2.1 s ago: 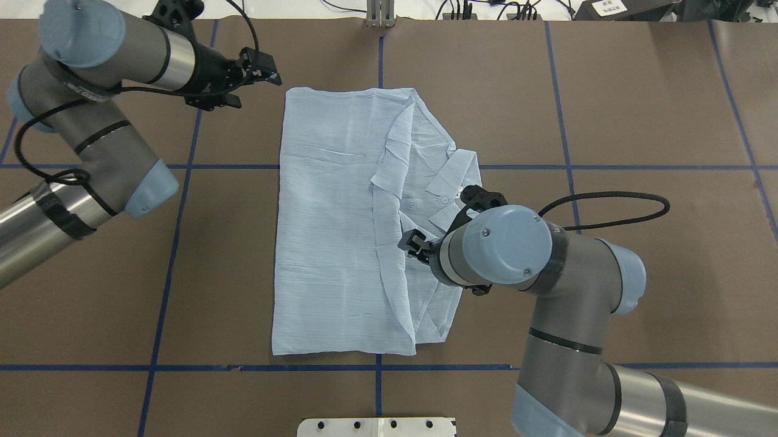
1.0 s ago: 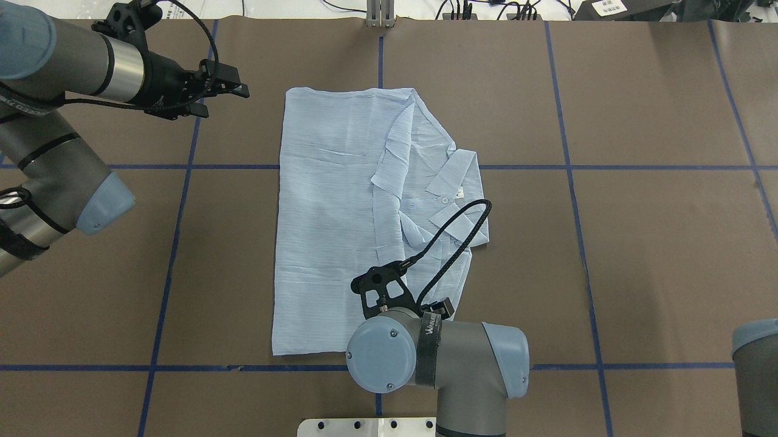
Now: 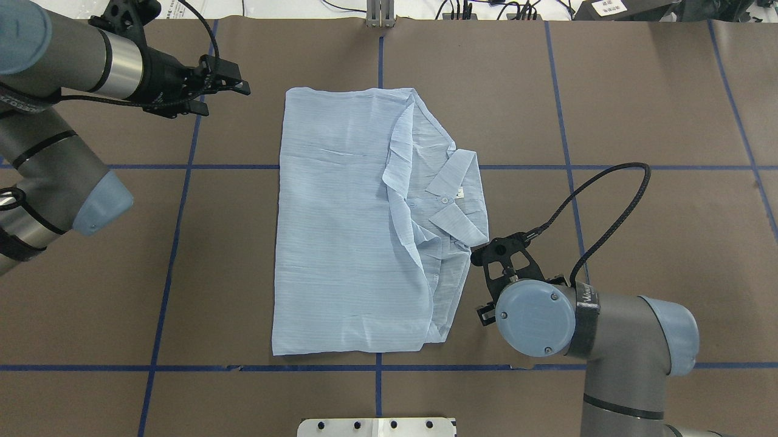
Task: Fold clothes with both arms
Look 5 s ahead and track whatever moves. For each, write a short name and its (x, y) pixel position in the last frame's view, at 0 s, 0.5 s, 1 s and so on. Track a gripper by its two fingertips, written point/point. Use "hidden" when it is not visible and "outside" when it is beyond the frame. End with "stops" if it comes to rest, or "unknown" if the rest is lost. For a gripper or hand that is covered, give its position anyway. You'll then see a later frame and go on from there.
robot's left gripper: (209, 109)/(247, 91) (194, 112)/(233, 94) (156, 118)/(195, 102) (155, 119)/(193, 103) (155, 117)/(193, 100) (152, 113)/(190, 96) stops
robot's right gripper: (496, 304)/(541, 286) (458, 273)/(504, 257) (403, 250)/(448, 236) (401, 253)/(443, 239) (445, 237)/(487, 222) (486, 228)/(531, 211) (466, 237)/(514, 238) (430, 278)/(474, 303) (419, 315)/(452, 352) (418, 313)/(446, 351) (421, 311)/(447, 347)

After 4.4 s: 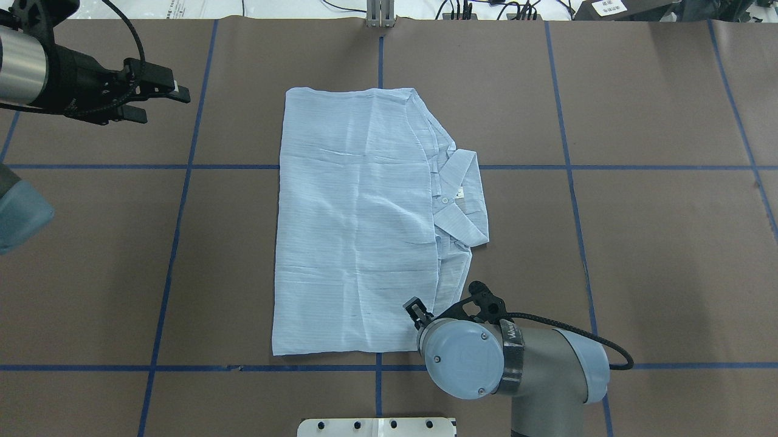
robot's left gripper: (148, 116)/(187, 98) (147, 115)/(187, 97) (147, 115)/(187, 97) (147, 115)/(186, 96) (154, 125)/(193, 103) (217, 220)/(255, 191) (255, 298)/(289, 269) (259, 328)/(292, 301) (269, 354)/(295, 331) (269, 356)/(293, 335) (271, 354)/(289, 337)
robot's right gripper: (419, 316)/(447, 354) (421, 310)/(447, 346) (421, 314)/(444, 345) (428, 327)/(433, 333) stops

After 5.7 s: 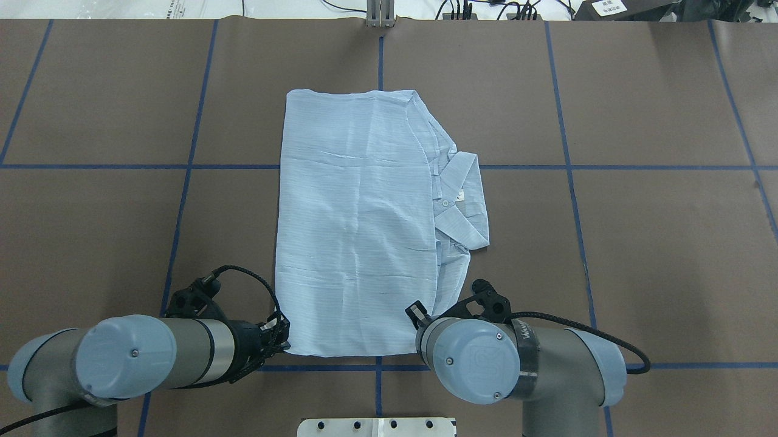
light blue collared shirt: (367, 225) (373, 248) (375, 237) (373, 217) (371, 205) (370, 195) stops
robot's left gripper: (285, 344)/(285, 344) (281, 359)/(281, 358) (281, 291)/(281, 290) (283, 195)/(283, 195) (275, 132)/(276, 132) (279, 119)/(279, 119) (260, 111)/(278, 96) (236, 103)/(259, 90) (132, 111)/(159, 111) (1, 104)/(30, 117) outside
robot's right gripper: (428, 335)/(428, 335) (443, 347)/(444, 347) (446, 278)/(446, 279) (428, 194)/(429, 194) (418, 142)/(418, 142) (418, 130)/(419, 131) (423, 92)/(447, 118) (460, 75)/(492, 104) (565, 84)/(606, 105) (692, 128)/(740, 137) outside

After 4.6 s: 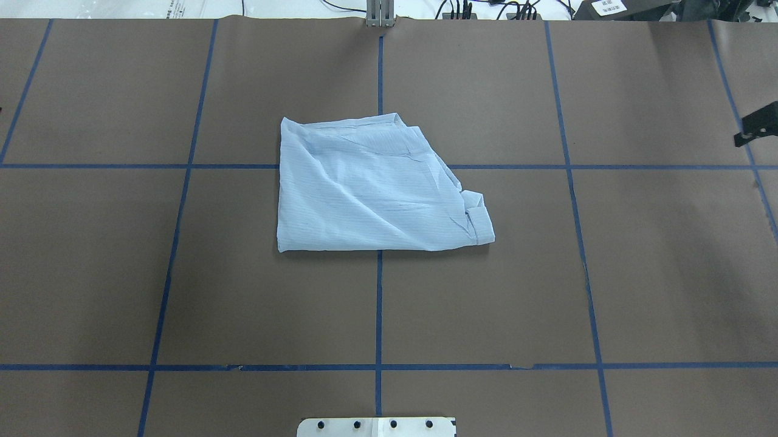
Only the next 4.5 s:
robot's right gripper: (740, 143)/outside outside outside outside outside outside outside stops

